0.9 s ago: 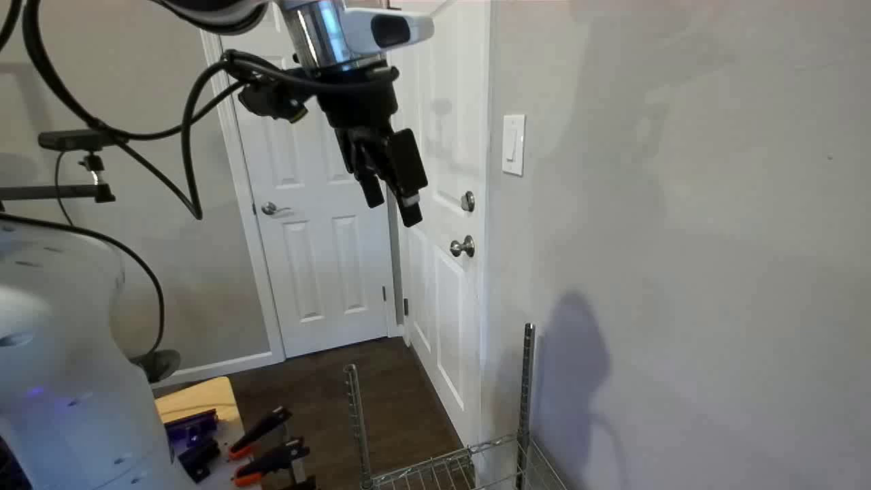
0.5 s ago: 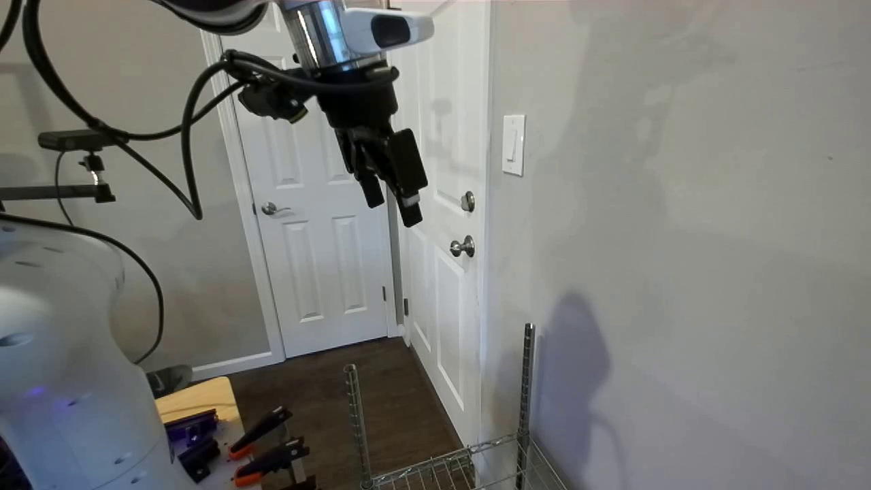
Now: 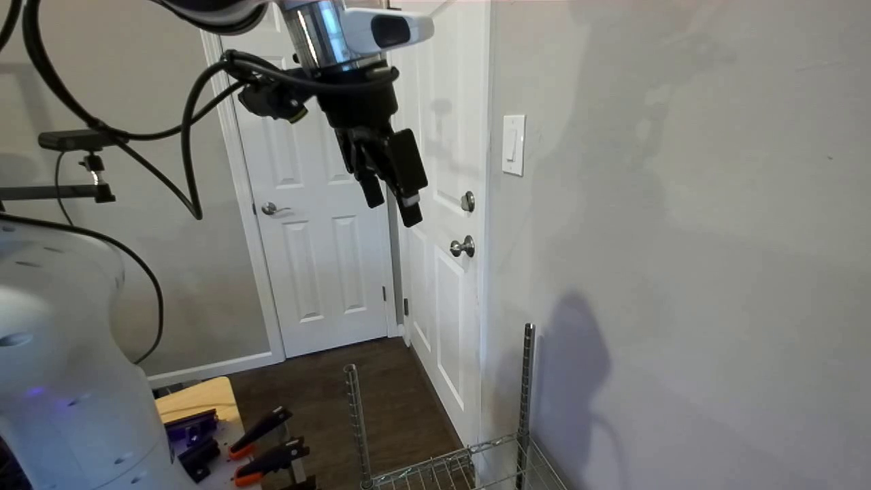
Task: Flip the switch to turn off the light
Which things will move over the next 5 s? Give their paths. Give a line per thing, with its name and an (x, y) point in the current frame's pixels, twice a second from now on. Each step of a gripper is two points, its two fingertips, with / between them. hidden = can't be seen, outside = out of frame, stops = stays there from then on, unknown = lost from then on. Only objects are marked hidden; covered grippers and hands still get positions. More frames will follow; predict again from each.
gripper: (411, 223)/(379, 207) (418, 217)/(384, 202) (421, 247)/(386, 236) (459, 231)/(424, 231) (488, 209)/(460, 220) (473, 206)/(453, 207) (462, 192)/(438, 189) (466, 179)/(440, 177) (466, 179)/(440, 177) (473, 161)/(448, 155) (468, 151)/(449, 141)

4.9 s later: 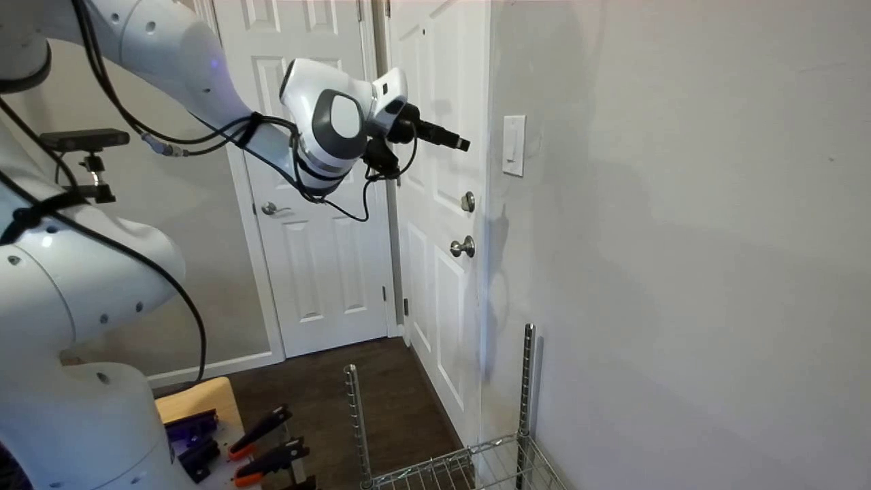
gripper: (466, 146)/(445, 139) (479, 171)/(466, 156) (488, 157)/(474, 145) (515, 157)/(501, 144) (518, 161)/(505, 149) (514, 165)/(501, 154) (520, 162)/(506, 152) (527, 163)/(514, 153) (535, 167)/(522, 155) (530, 171)/(519, 158) (490, 180)/(482, 167)

